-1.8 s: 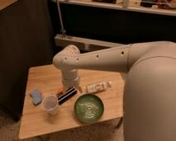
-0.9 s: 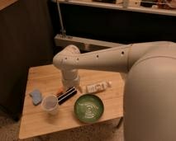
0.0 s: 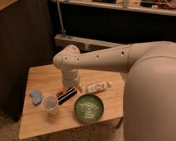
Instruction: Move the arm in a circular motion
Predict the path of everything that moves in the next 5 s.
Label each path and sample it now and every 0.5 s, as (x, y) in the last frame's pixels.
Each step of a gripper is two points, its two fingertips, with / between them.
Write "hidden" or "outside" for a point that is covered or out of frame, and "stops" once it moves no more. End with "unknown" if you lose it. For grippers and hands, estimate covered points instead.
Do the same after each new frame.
robot's right gripper: (64, 92)/(81, 91) (65, 90)/(82, 89) (76, 74)/(93, 72) (93, 63)/(109, 63) (111, 69)/(128, 71) (112, 93)/(131, 97) (92, 98)/(110, 99) (71, 92)/(88, 91) (71, 77)/(86, 76) (84, 70)/(100, 70) (101, 73)/(118, 75)

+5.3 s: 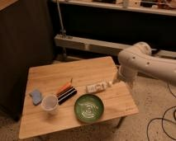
robot's right gripper: (111, 79)/(128, 83) (112, 94)/(130, 97) (91, 97)/(108, 98) (71, 93)/(87, 92) (68, 78)/(83, 76) (81, 67)/(95, 67) (97, 68)/(112, 70) (114, 74)/(130, 77) (117, 85)/(134, 89) (93, 98)/(111, 101) (70, 101)/(87, 100)

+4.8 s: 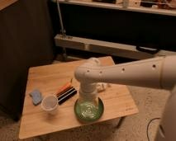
robot's right gripper: (78, 102)/(95, 103) (65, 94)/(82, 92) (75, 79)/(90, 78) (92, 76)/(108, 76) (109, 84)/(126, 88) (108, 98)/(126, 101) (85, 105)/(103, 104) (66, 95)/(83, 91) (71, 79)/(86, 76) (89, 70)/(104, 69) (106, 74)/(123, 75)

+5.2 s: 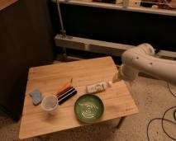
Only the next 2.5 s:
robot's right gripper: (112, 81)/(129, 83) (113, 98)/(131, 100) (92, 103)/(109, 102) (73, 100)/(88, 97) (60, 90)/(75, 86) (65, 76)/(80, 74)

